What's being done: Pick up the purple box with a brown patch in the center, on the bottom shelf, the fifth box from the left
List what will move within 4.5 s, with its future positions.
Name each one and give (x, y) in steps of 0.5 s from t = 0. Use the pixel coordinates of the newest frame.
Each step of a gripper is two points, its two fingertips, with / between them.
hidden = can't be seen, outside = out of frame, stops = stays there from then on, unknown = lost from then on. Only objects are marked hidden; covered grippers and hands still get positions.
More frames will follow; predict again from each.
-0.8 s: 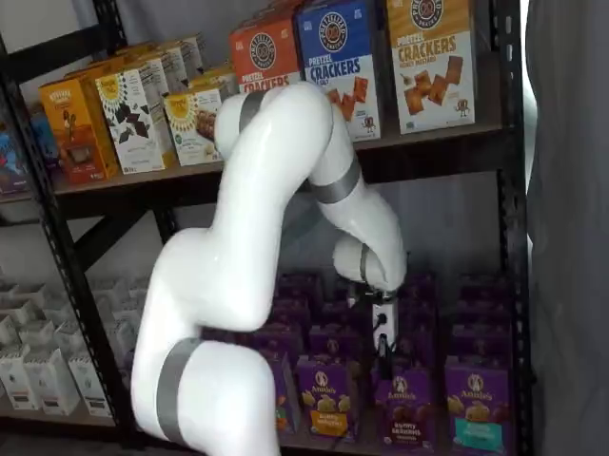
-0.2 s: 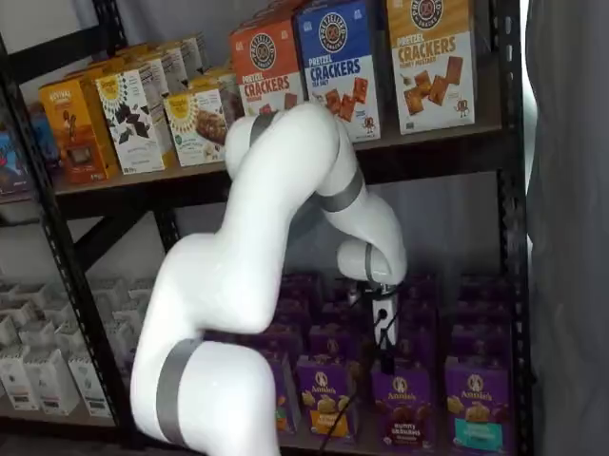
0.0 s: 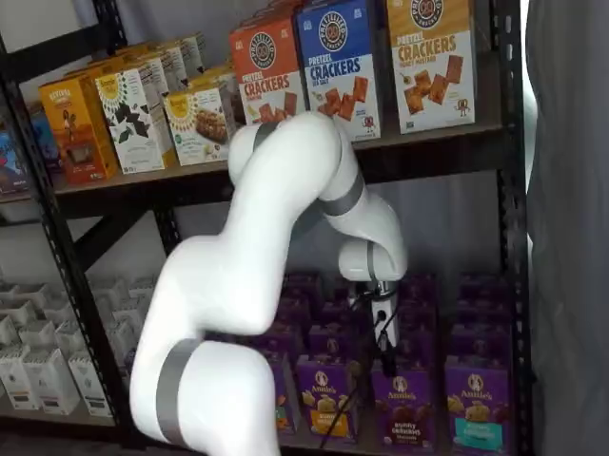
purple Annie's box with brown patch: (403, 406) (403, 406) (403, 406) (403, 406) (404, 406) (404, 406) (404, 407) (403, 408) (392, 414) (378, 417)
gripper: (389, 371)/(393, 343) (392, 378)/(395, 351) (393, 389)/(396, 360) (394, 392)/(397, 366) (394, 390)/(396, 369) (394, 388)/(395, 373) (394, 388)/(395, 377) (394, 389)/(395, 379) (383, 394)/(384, 384) (368, 393)/(370, 382)

